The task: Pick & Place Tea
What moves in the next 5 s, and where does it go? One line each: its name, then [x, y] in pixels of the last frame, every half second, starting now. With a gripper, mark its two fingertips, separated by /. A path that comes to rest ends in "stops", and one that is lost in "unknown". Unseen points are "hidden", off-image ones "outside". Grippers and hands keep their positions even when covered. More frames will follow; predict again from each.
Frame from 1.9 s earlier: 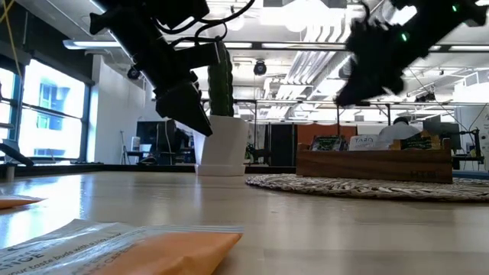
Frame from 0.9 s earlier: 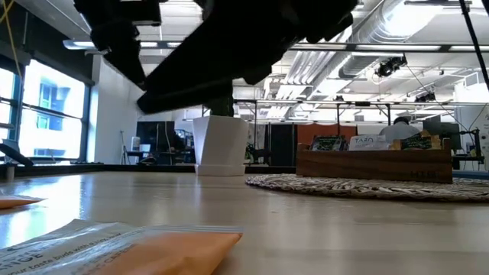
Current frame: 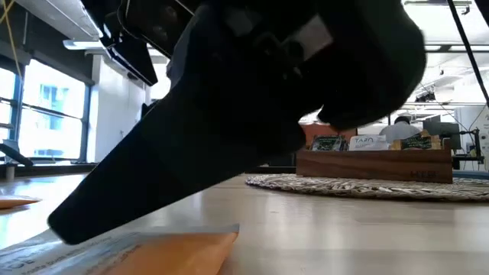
orange and white tea packet: [112, 255] [84, 247] [213, 146] [336, 89] [367, 123] [363, 135] [362, 146] [363, 150] [365, 151] stops
robot's left gripper: [153, 84]/[156, 83] [152, 85]/[158, 82] [152, 85]/[158, 82] [152, 85]/[158, 81] [153, 84]/[160, 81] [156, 83]/[163, 79] [156, 83]/[163, 79] [156, 83]/[163, 79] [156, 83]/[163, 79] [156, 83]/[163, 79] [136, 94]/[139, 82]
robot's right gripper: [93, 230]/[87, 226] outside [198, 138]/[198, 137] [348, 62]/[348, 62] [375, 120]/[376, 119] [358, 135]/[360, 133] [353, 133]/[357, 127] [364, 142]/[365, 141] [368, 159]/[368, 159] [339, 132]/[339, 132] [280, 58]/[280, 58]

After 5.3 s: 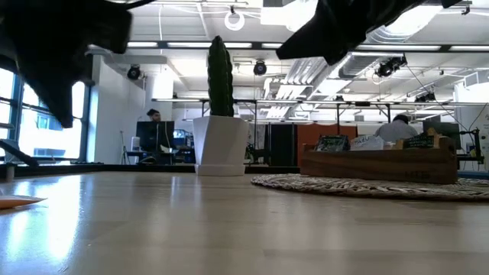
orange and white tea packet: [6, 202] hidden hidden hidden hidden [9, 199] [134, 142] [207, 113] [208, 119] [217, 125] [226, 141]
robot's left gripper: [76, 124]/[77, 114] outside outside outside outside outside [184, 98]/[184, 98] [220, 98]/[220, 98] [219, 103]/[219, 103] [221, 102]/[221, 102] [225, 98]/[226, 100]
robot's right gripper: [278, 53]/[278, 54] [282, 61]/[281, 61] [281, 61]/[281, 61] [281, 60]/[281, 61] [281, 60]/[281, 61] [274, 55]/[274, 57] [225, 87]/[228, 107] [222, 80]/[222, 101] [222, 81]/[222, 97] [223, 91]/[223, 92] [232, 114]/[232, 115]

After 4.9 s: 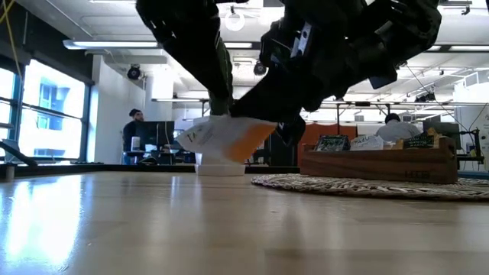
orange and white tea packet: [225, 138] [270, 125] [341, 108] [353, 132] [357, 136] [361, 141] [361, 142] [358, 141] [347, 140] [352, 144] [352, 144]
wooden tea box: [378, 163] [378, 163] [378, 163] [378, 163] [378, 163] [378, 163] [378, 163] [377, 163] [371, 163] stops
robot's right gripper: [229, 108]/[229, 108] [244, 101]/[244, 101] [356, 83]/[356, 83] [357, 116]/[357, 116] [358, 115]/[358, 115] [357, 120]/[361, 120] [353, 105]/[354, 105] [383, 131]/[383, 131] [365, 140]/[365, 140] [351, 109]/[351, 109] [352, 133]/[352, 133]

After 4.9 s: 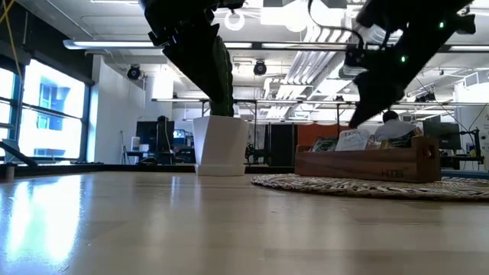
robot's left gripper: [218, 99]/[221, 102] [218, 100]/[221, 102] [203, 83]/[208, 86] [117, 30]/[120, 30] [88, 79]/[89, 73] [110, 65]/[104, 57] [115, 52]/[108, 43] [117, 67]/[109, 60] stops
robot's right gripper: [348, 123]/[348, 123] [356, 147]/[356, 147] [332, 74]/[332, 74] [382, 38]/[382, 38] [397, 29]/[397, 29] outside outside outside outside outside outside

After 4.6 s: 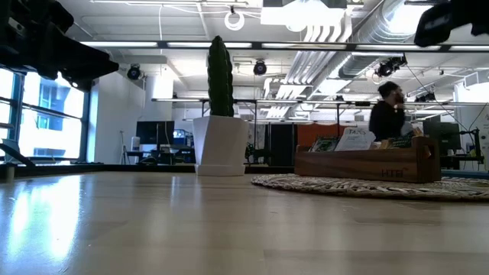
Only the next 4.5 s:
robot's right gripper: outside [432, 12]/[432, 12] [429, 32]/[428, 32] stops

